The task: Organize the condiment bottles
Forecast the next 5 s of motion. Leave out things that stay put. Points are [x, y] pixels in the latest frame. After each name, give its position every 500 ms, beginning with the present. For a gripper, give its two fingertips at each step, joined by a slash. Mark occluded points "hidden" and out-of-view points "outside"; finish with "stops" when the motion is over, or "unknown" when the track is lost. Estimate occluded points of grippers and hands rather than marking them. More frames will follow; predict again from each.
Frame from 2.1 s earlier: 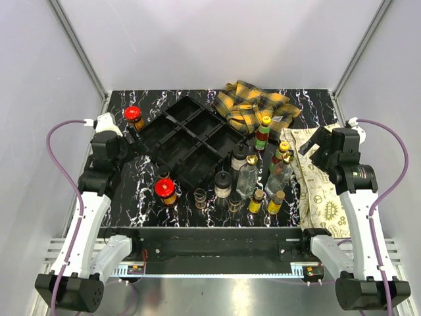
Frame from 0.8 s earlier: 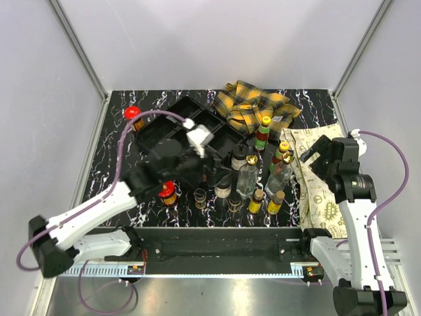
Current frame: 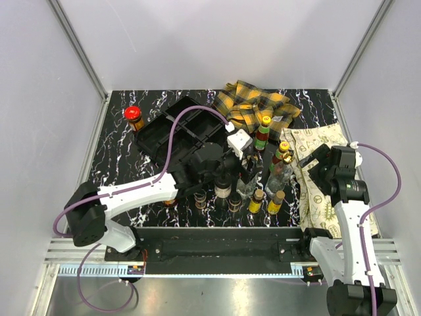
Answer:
clear glass bottle with gold spout: [247, 178] [247, 178] [247, 174] [248, 158] [220, 141] [194, 118] [184, 101] [183, 87] [187, 90] stops
left gripper: [257, 157]/[248, 181] [257, 160]/[249, 170] [255, 156]/[249, 166] [253, 140]/[246, 148] [227, 119]/[219, 126] [200, 93]/[191, 96] [187, 76]/[178, 78] [186, 66]/[177, 69] [193, 69]/[183, 74] [198, 74]/[186, 78] [197, 70]/[185, 77]
right gripper: [299, 165]/[311, 176] [300, 163]/[311, 175] [301, 163]/[312, 175] [301, 163]/[312, 175] [301, 163]/[312, 175] [301, 163]/[311, 175] [301, 161]/[312, 172] [301, 158]/[311, 170] stops

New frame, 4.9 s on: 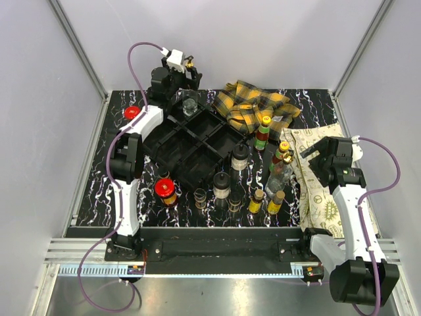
small yellow-label bottle: [276, 202] [276, 202] [276, 202] [276, 202] [276, 202] [276, 202] [276, 202] [276, 202] [275, 205] [277, 220] [281, 233]
left gripper: [201, 76]/[186, 79] [187, 55]/[183, 72] [173, 62]/[179, 86] [183, 93]/[187, 120] [243, 148]/[228, 168] [263, 164]/[265, 189] [281, 154]/[284, 173] [288, 154]/[290, 168] [290, 156]/[292, 166] [288, 153]/[291, 162] [286, 150]/[290, 159]
right gripper: [301, 155]/[311, 167] [303, 157]/[313, 169] [307, 161]/[317, 174] [310, 165]/[320, 178] [308, 167]/[318, 179] [307, 167]/[318, 179] stops

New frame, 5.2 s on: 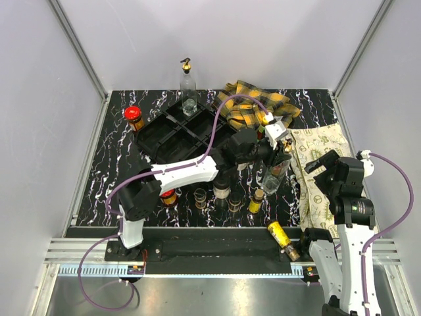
clear glass bottle with gold spout: [277, 171] [277, 154] [254, 129] [207, 102] [175, 93] [171, 93] [175, 89] [177, 94] [178, 97] stops
left gripper: [285, 149]/[289, 158] [284, 133]/[290, 141] [256, 107]/[264, 111] [200, 80]/[209, 79] [166, 70]/[175, 68] [163, 71]/[172, 69] [167, 70]/[176, 68] [171, 76]/[180, 74] [172, 82]/[183, 81] [173, 81]/[185, 85] [172, 75]/[182, 91]
right gripper: [305, 170]/[316, 182] [304, 170]/[315, 181] [303, 169]/[313, 181] [301, 167]/[312, 178] [300, 164]/[310, 175] [299, 161]/[309, 172] stops

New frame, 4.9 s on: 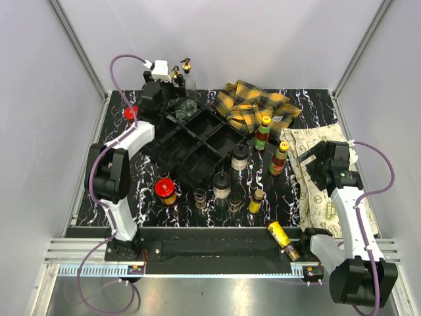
left gripper: [173, 74]/[184, 90] [167, 80]/[176, 99] [195, 116]/[194, 138] [251, 161]/[248, 191] [273, 193]/[271, 221] [280, 204]/[277, 225] [283, 223]/[269, 239] [284, 228]/[270, 241] [286, 232]/[272, 243] [286, 234]/[275, 243] [283, 231]/[275, 241]
right gripper: [297, 159]/[307, 170] [296, 159]/[307, 170] [293, 159]/[306, 172] [292, 159]/[306, 174] [290, 157]/[304, 176] [294, 155]/[307, 175] [293, 155]/[307, 174] [291, 156]/[304, 176] [289, 157]/[301, 178] stops

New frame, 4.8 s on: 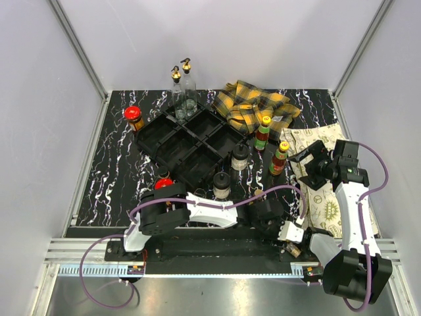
small yellow-label bottle: [282, 239] [279, 235] [276, 231] [273, 230] [271, 232] [270, 223] [260, 184] [243, 146] [223, 134] [223, 137] [222, 140]
left gripper: [285, 234]/[276, 243] [281, 229]/[274, 240] [276, 225]/[270, 237] [271, 223]/[266, 235] [268, 225]/[264, 237] [265, 216]/[264, 229] [251, 182]/[255, 193] [233, 148]/[240, 157] [213, 137]/[220, 145] [211, 140]/[218, 148] [209, 143]/[215, 151]
right gripper: [288, 158]/[299, 178] [288, 158]/[299, 178] [287, 158]/[299, 178] [287, 158]/[299, 179] [287, 158]/[299, 179] [288, 157]/[299, 178] [297, 143]/[310, 163] [300, 130]/[314, 148] [265, 124]/[280, 137] [242, 125]/[255, 136] [219, 126]/[230, 134]

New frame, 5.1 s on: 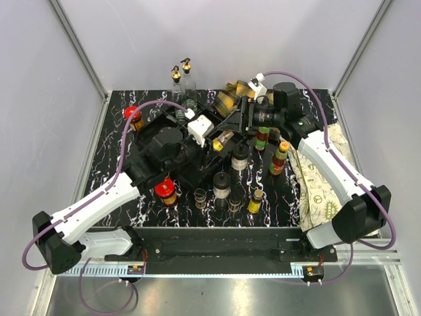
small yellow-label bottle: [222, 140] [221, 142] [220, 142] [209, 139] [204, 131] [211, 120] [205, 121] [201, 124] stops
left gripper: [209, 143]/[215, 151] [208, 144]/[215, 152] [207, 144]/[215, 153] [197, 138]/[208, 157] [179, 141]/[184, 167] [168, 145]/[174, 172] [168, 146]/[174, 173] [169, 146]/[175, 173] stops
right gripper: [216, 126]/[227, 134] [218, 133]/[227, 139] [220, 136]/[226, 140] [215, 127]/[220, 133] [206, 118]/[213, 121] [208, 110]/[216, 111] [201, 112]/[209, 112] [197, 115]/[204, 115] [194, 118]/[205, 117] [195, 120]/[213, 120] [217, 128]/[235, 133]

